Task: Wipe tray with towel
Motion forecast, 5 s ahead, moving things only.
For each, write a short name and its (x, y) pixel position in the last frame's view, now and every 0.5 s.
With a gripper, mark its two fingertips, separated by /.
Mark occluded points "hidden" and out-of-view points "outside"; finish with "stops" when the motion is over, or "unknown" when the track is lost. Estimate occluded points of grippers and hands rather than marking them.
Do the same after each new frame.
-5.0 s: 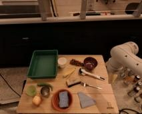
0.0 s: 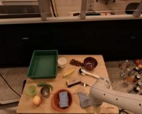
gray towel: (86, 100) (86, 100) (86, 100) (86, 100) (86, 100) (86, 100) (86, 100) (86, 100) (85, 98) (86, 97) (86, 95)
robot's right gripper: outside/(90, 97) outside/(90, 96) outside/(91, 96) outside/(92, 96) outside/(91, 96) (93, 113)/(86, 95) (91, 110)/(84, 94) (88, 105)/(85, 97) (88, 102)/(88, 101) (90, 100)/(90, 99) (90, 95)/(89, 94)

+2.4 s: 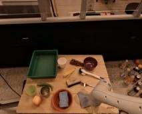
gray towel: (86, 100) (86, 100) (86, 100) (85, 99) (86, 97) (86, 95) (84, 93) (81, 90) (78, 88) (75, 85) (73, 82)
robot's right gripper: (94, 113)/(87, 96) (91, 111)/(84, 94) (89, 106)/(85, 97) (88, 102)/(88, 101) (90, 101)/(89, 100) (90, 96)/(89, 95) (87, 93)/(87, 92) (84, 91)/(83, 90) (80, 88)/(79, 87) (75, 86)/(75, 85) (73, 83)/(73, 82)

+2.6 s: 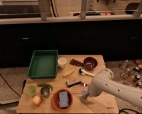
gray towel: (86, 95) (83, 92) (80, 90) (78, 87) (75, 84) (72, 82) (69, 79) (67, 76) (64, 74) (61, 71) (58, 68)
robot's right gripper: (90, 95)/(89, 94) (87, 93)/(86, 92) (83, 90)/(82, 89) (79, 88)/(79, 87) (74, 85)/(73, 84) (73, 83)/(72, 82) (67, 80)/(67, 79) (65, 77)/(65, 76) (64, 74)/(63, 73) (62, 71)/(61, 71) (60, 68)/(59, 68)

